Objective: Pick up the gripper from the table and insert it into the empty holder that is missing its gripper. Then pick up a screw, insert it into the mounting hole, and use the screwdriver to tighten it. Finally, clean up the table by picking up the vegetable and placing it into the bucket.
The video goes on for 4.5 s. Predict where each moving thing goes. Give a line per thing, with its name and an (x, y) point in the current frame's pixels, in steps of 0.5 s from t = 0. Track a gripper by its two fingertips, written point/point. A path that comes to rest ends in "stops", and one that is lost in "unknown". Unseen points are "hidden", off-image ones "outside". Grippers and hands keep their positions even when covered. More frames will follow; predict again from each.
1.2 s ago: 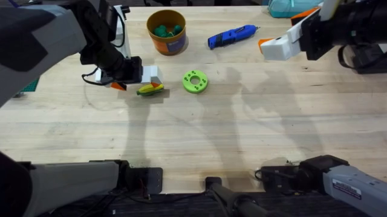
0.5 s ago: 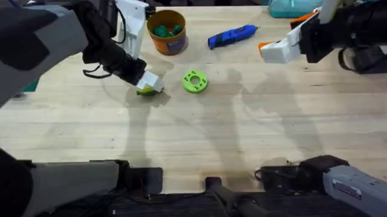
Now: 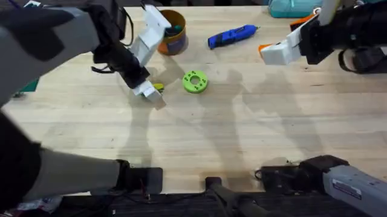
left gripper: (134, 77)/(159, 99) (135, 78)/(159, 100) (135, 78)/(158, 101) (135, 78)/(158, 101) (135, 78)/(158, 101) (135, 78)/(158, 101) (131, 78)/(157, 98) (124, 77)/(155, 93) (116, 76)/(152, 85) (108, 76)/(148, 77)
right gripper: (258, 47)/(289, 25) (257, 48)/(288, 26) (257, 49)/(286, 28) (256, 49)/(286, 28) (256, 49)/(286, 28) (256, 49)/(286, 28) (260, 52)/(291, 33) (266, 57)/(299, 40) (272, 62)/(306, 48) (278, 67)/(312, 57)

